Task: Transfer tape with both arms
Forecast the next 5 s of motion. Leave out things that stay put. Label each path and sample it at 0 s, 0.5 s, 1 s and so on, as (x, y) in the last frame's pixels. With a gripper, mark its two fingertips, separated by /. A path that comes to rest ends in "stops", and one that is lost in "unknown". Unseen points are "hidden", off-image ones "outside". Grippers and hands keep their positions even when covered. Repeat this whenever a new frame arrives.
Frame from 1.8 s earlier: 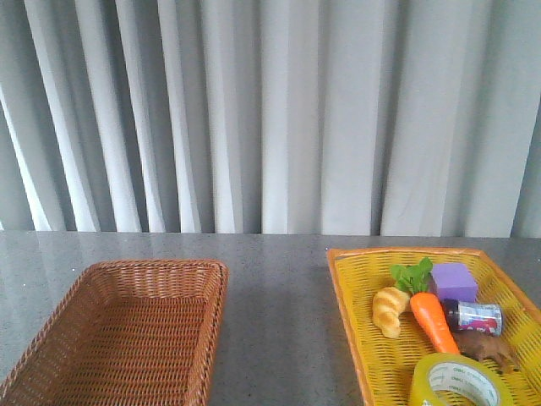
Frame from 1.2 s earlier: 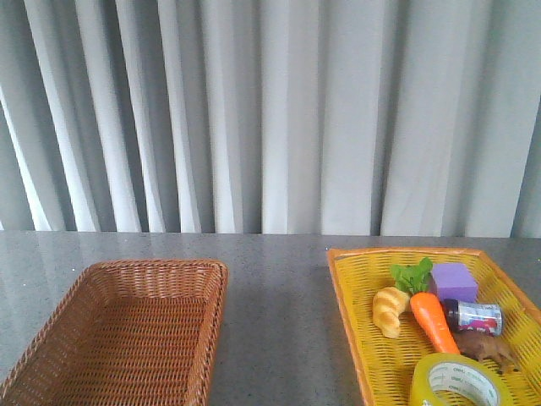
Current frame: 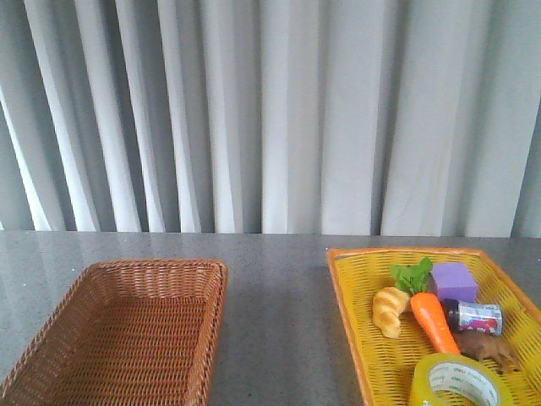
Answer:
yellow tape roll: (461, 391) (461, 391) (461, 391) (461, 391) (461, 391) (461, 391) (461, 391) (465, 390) (477, 368) (377, 309) (289, 336)
robot's right gripper: outside outside outside outside outside (531, 396)/outside (493, 387)/(534, 388) (489, 401)/(513, 401) (506, 374)/(522, 374) (415, 281)/(429, 279) (297, 315)/(308, 309)

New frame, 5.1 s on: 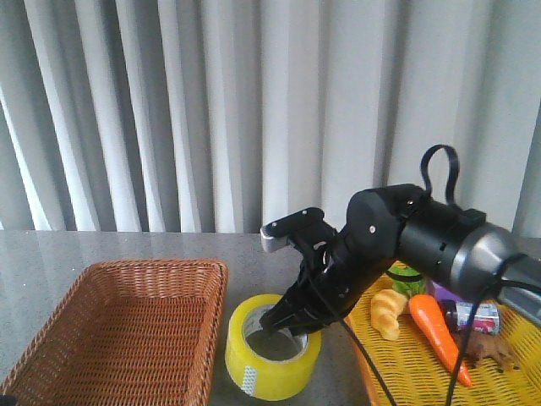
yellow tape roll: (273, 347) (278, 363) (281, 372) (281, 372) (281, 372) (281, 372) (281, 372) (281, 372) (281, 368) (264, 340) (182, 278)
robot's left gripper: outside outside outside outside outside (151, 335)/(179, 364) (244, 322)/(267, 343) (265, 326)/(285, 346) (270, 350)/(280, 360) (267, 313)/(277, 323) (172, 222)/(184, 228)
robot's right gripper: (294, 326)/(305, 320) (296, 349)/(310, 340) (297, 305)/(322, 291) (417, 317)/(446, 307) outside outside stops

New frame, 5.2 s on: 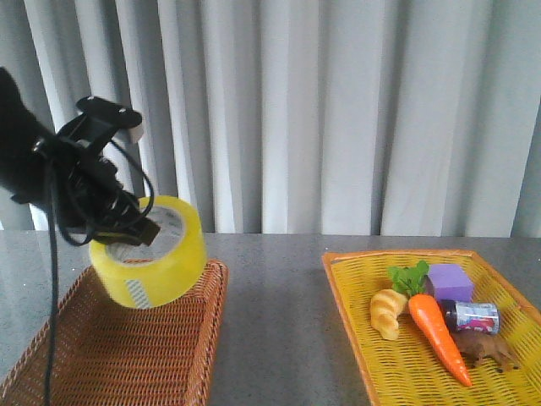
yellow tape roll: (148, 252) (142, 311) (139, 359) (142, 363) stops
robot's left gripper: (128, 231)/(141, 237) (105, 318)/(118, 323) (115, 341)/(129, 346) (85, 304)/(119, 315) outside/(18, 378) outside outside outside outside outside outside

